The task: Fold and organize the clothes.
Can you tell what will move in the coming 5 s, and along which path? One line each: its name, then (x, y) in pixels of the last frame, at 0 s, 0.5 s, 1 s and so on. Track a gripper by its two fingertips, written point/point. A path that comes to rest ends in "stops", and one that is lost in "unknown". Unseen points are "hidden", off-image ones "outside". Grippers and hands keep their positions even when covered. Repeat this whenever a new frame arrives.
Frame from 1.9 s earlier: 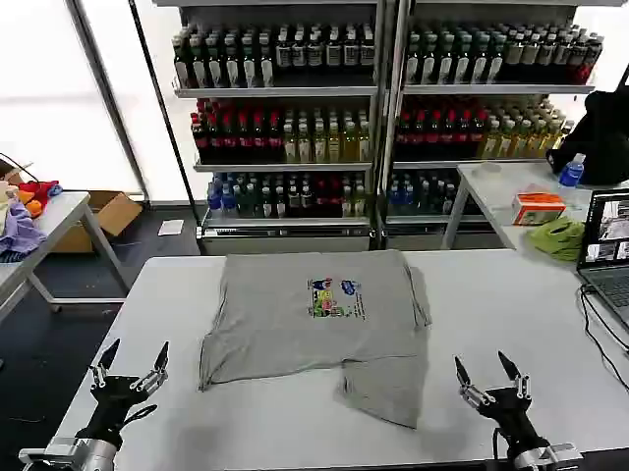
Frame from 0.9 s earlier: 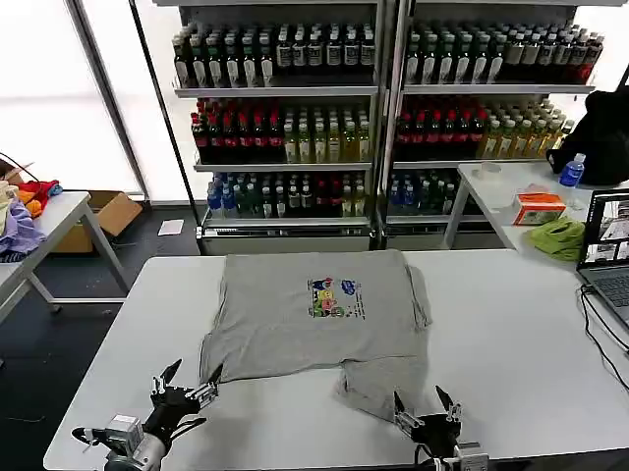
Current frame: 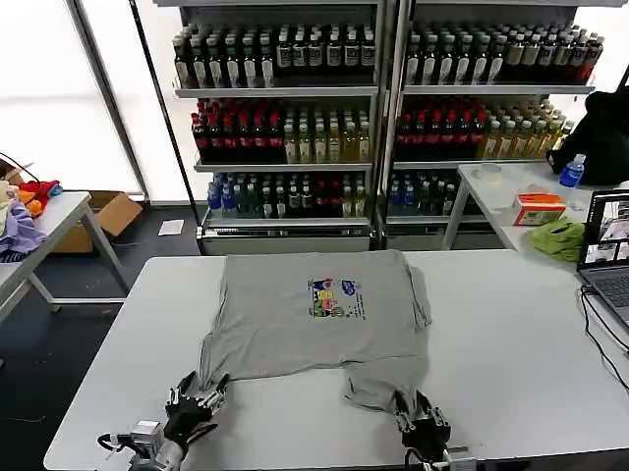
grey printed polo shirt: (319, 322) (319, 321) (318, 327) (317, 334) (318, 333) (319, 323) (319, 311) stops
robot's left gripper: (214, 375)/(215, 375) (219, 376)/(220, 376) (212, 374)/(213, 374) (201, 381)/(201, 381) (207, 372)/(208, 372) (212, 351)/(212, 351) (223, 324)/(224, 324) (208, 310)/(237, 315) (182, 302)/(213, 305) (187, 324)/(218, 328) (212, 339)/(212, 339)
robot's right gripper: (405, 397)/(405, 397) (407, 401)/(407, 401) (411, 408)/(411, 408) (418, 426)/(418, 426) (418, 395)/(418, 395) (420, 345)/(420, 345) (407, 313)/(407, 313) (383, 302)/(414, 300) (412, 304)/(445, 304) (425, 332)/(460, 332) (424, 346)/(424, 346)

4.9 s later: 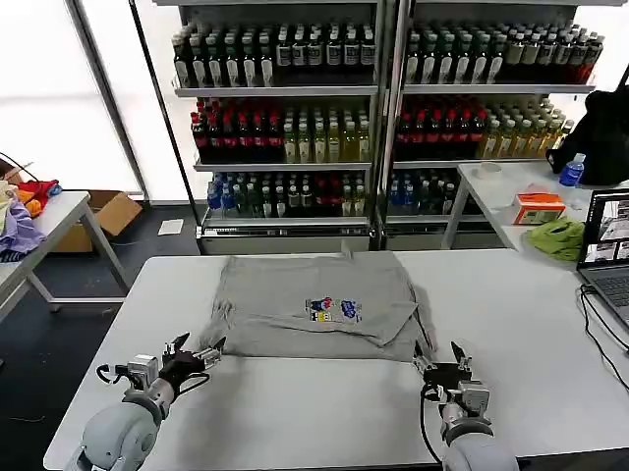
grey printed polo shirt: (317, 307) (317, 307) (321, 311) (319, 332) (315, 353) (312, 361) stops
robot's left gripper: (210, 337)/(211, 337) (214, 345)/(214, 345) (215, 350)/(215, 350) (210, 379)/(210, 379) (174, 419)/(209, 417) (150, 421)/(188, 416) (149, 366)/(184, 366) (181, 325)/(210, 330) (195, 311)/(222, 316) (201, 304)/(214, 306) (211, 315)/(211, 315)
robot's right gripper: (428, 342)/(428, 342) (422, 351)/(422, 351) (425, 357)/(425, 357) (436, 379)/(436, 379) (420, 403)/(455, 400) (426, 390)/(464, 386) (403, 329)/(434, 320) (369, 274)/(394, 265) (360, 265)/(384, 257) (355, 269)/(373, 264) (361, 270)/(361, 270)

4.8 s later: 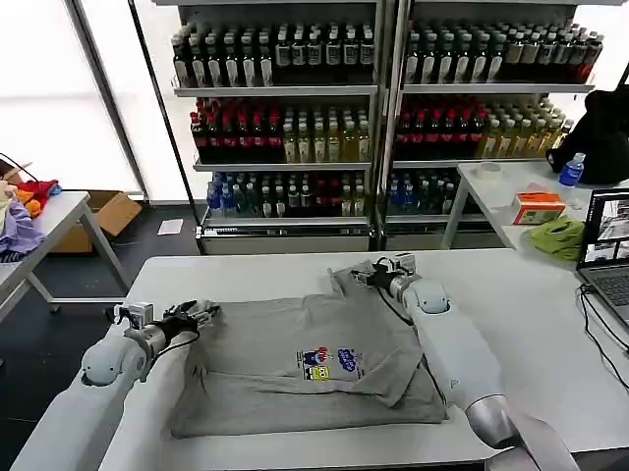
grey printed polo shirt: (312, 361) (311, 361) (310, 360) (309, 360) (309, 364) (310, 379) (316, 385) stops
robot's left gripper: (209, 310)/(209, 310) (213, 318)/(213, 318) (211, 311)/(211, 311) (203, 298)/(203, 298) (201, 303)/(201, 303) (201, 339)/(201, 339) (182, 378)/(216, 387) (160, 385)/(197, 389) (176, 382)/(213, 380) (203, 388)/(204, 388) (210, 387)/(210, 387)
robot's right gripper: (363, 269)/(363, 269) (361, 271)/(361, 271) (365, 268)/(365, 268) (370, 265)/(370, 265) (393, 280)/(393, 280) (412, 332)/(412, 332) (412, 350)/(443, 343) (451, 333)/(487, 324) (464, 341)/(502, 332) (468, 341)/(507, 332) (472, 339)/(511, 331)

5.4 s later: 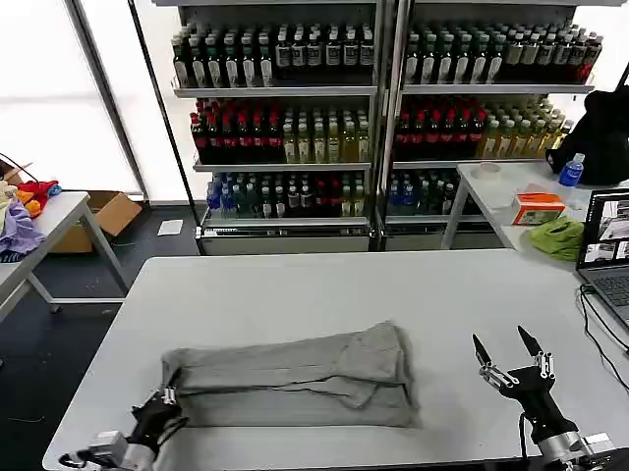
grey printed polo shirt: (290, 381) (185, 375) (209, 372) (227, 371) (237, 374) (246, 376) (246, 376) (246, 376) (247, 376) (224, 371) (184, 362)
robot's left gripper: (180, 370)/(180, 370) (76, 348)/(77, 348) (122, 307)/(122, 307) (224, 317)/(225, 317) (262, 333)/(293, 336) (267, 333)/(298, 336) (194, 330)/(227, 330) (184, 359)/(216, 356) (202, 366)/(202, 366) (202, 367)/(202, 367) (144, 336)/(144, 336)

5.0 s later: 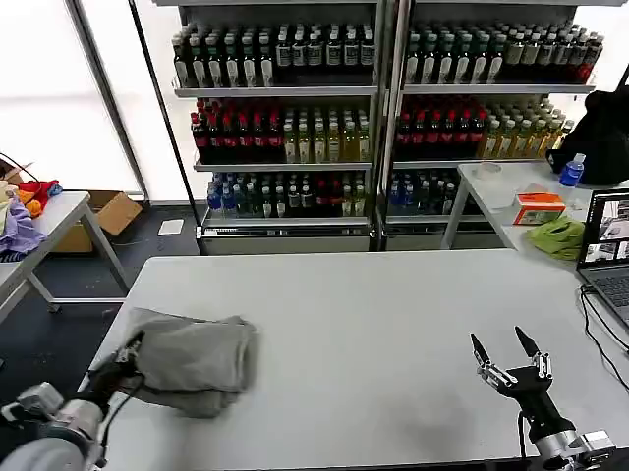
grey printed polo shirt: (184, 362) (79, 329) (165, 353) (287, 362) (316, 366) (316, 367) (329, 365) (360, 361) (387, 357) stops
robot's left gripper: (144, 336)/(144, 336) (61, 287)/(61, 287) (199, 332)/(199, 332) (316, 347)/(347, 351) (332, 308)/(364, 310) (262, 279)/(295, 277) (199, 279)/(233, 273) (192, 289)/(224, 281) (188, 293)/(220, 284) (185, 293)/(217, 283) (183, 299)/(214, 289)
robot's right gripper: (472, 332)/(510, 326) (474, 332)/(512, 327) (478, 335)/(516, 330) (459, 345)/(496, 341) (404, 357)/(436, 352) (362, 359)/(391, 357) (361, 361)/(361, 361) (392, 356)/(392, 356) (424, 345)/(456, 346) (419, 313)/(453, 311) (365, 330)/(396, 323)

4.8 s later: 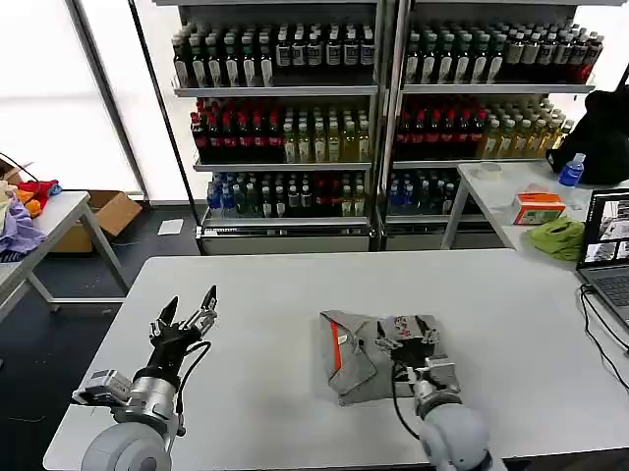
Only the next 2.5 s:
robot's left gripper: (183, 297)/(214, 288) (183, 300)/(215, 290) (183, 301)/(215, 293) (169, 312)/(204, 307) (162, 319)/(201, 318) (163, 321)/(202, 323)
robot's right gripper: (379, 320)/(412, 314) (363, 338)/(394, 330) (385, 306)/(421, 300) (456, 308)/(493, 306) (480, 314)/(517, 312) (501, 324)/(540, 323)

